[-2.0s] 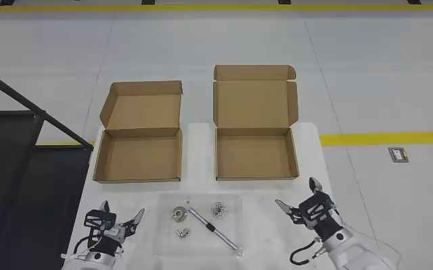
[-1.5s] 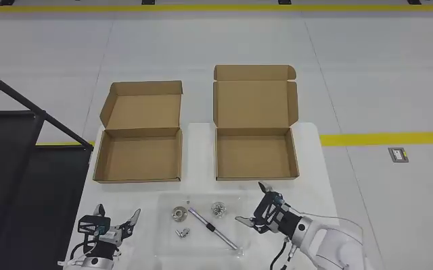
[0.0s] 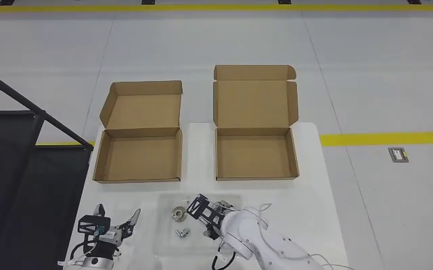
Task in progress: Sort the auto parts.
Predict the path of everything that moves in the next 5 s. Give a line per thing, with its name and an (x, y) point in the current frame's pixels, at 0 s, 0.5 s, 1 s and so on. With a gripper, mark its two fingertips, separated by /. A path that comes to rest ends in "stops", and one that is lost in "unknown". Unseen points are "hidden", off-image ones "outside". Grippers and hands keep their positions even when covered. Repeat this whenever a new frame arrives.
round silver perforated hub: (219, 209) (219, 208) (220, 208) (211, 210) (209, 189) (217, 168) (226, 160) (236, 153) (240, 151) hidden (240, 153)
robot's right gripper: (203, 237)/(227, 203) (205, 233)/(229, 202) (206, 227)/(229, 200) (202, 218)/(213, 206) (201, 193)/(214, 177) (206, 188)/(220, 173) (224, 145)/(238, 141) (233, 152)/(246, 148) (226, 156)/(254, 149) (209, 147)/(241, 135) (191, 214)/(211, 174)

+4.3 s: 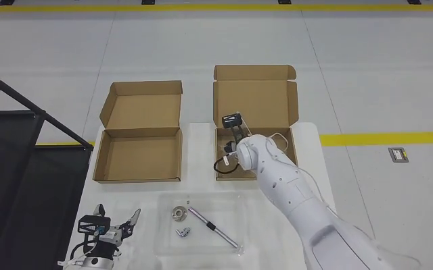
metal rod with black band: (213, 227) (213, 227) (213, 227) hidden hidden hidden hidden (221, 182) (247, 153) (255, 153) (262, 155)
robot's right gripper: (219, 148)/(251, 139) (197, 181)/(228, 154) (192, 236)/(207, 195) (203, 232)/(214, 211) (209, 234)/(218, 217) (206, 232)/(214, 220) (203, 220)/(204, 220) (212, 176)/(213, 175) (237, 143)/(238, 143) (247, 135)/(248, 135) (259, 150)/(260, 150)

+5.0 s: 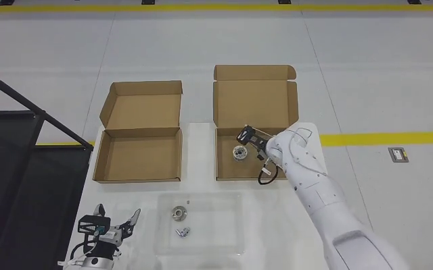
robot's left gripper: (97, 205)/(141, 210) (97, 205)/(141, 210) (112, 190)/(154, 209) (157, 190)/(178, 231) (158, 190)/(179, 231) (169, 192)/(173, 237) (179, 199)/(178, 244) (183, 197)/(176, 239) (184, 199)/(175, 234) (178, 207)/(173, 227) (180, 204)/(175, 224)
robot's right gripper: (259, 150)/(260, 150) (254, 155)/(266, 141) (237, 142)/(250, 122) (245, 177)/(260, 136) (241, 181)/(255, 137) (244, 214)/(252, 156) (253, 222)/(256, 168) stops

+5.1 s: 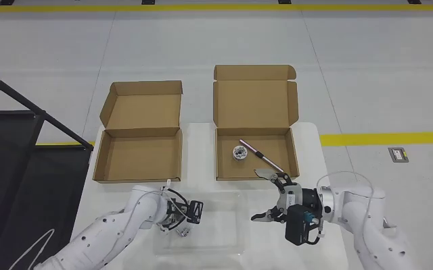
round metal flange: (179, 213) (179, 213) (175, 207) (164, 190) (156, 180) (136, 167) (123, 157) (126, 157) (132, 160) stops
robot's left gripper: (180, 204)/(176, 223) (182, 204)/(178, 222) (183, 209)/(182, 215) (181, 192)/(181, 199) (154, 172)/(156, 179) (132, 158)/(135, 164) (119, 151)/(122, 156) (127, 152)/(130, 156) (121, 136)/(136, 162) (149, 129)/(158, 168) (183, 176)/(175, 226)

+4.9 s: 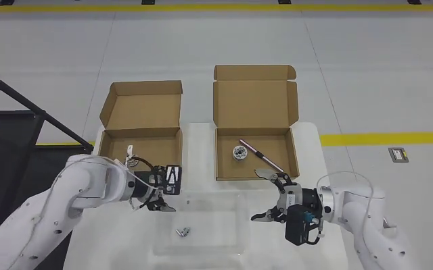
robot's left gripper: (178, 164)/(174, 213) (187, 192)/(174, 243) (182, 203)/(181, 251) (183, 214)/(187, 260) (176, 208)/(189, 248) (184, 214)/(194, 244) (187, 221)/(193, 240) (190, 229)/(191, 231) (193, 220)/(193, 221) (147, 190)/(148, 191) (140, 184)/(141, 185)

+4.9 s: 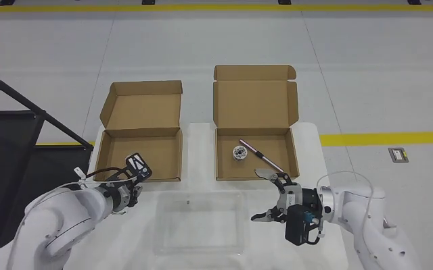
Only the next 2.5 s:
small metal elbow fitting: hidden hidden (138, 163) (143, 158) (152, 155) (153, 157)
robot's left gripper: (140, 184)/(141, 185) (134, 165)/(135, 165) (140, 160)/(140, 160) (145, 154)/(145, 154) (153, 151)/(154, 152) (139, 138)/(163, 155)

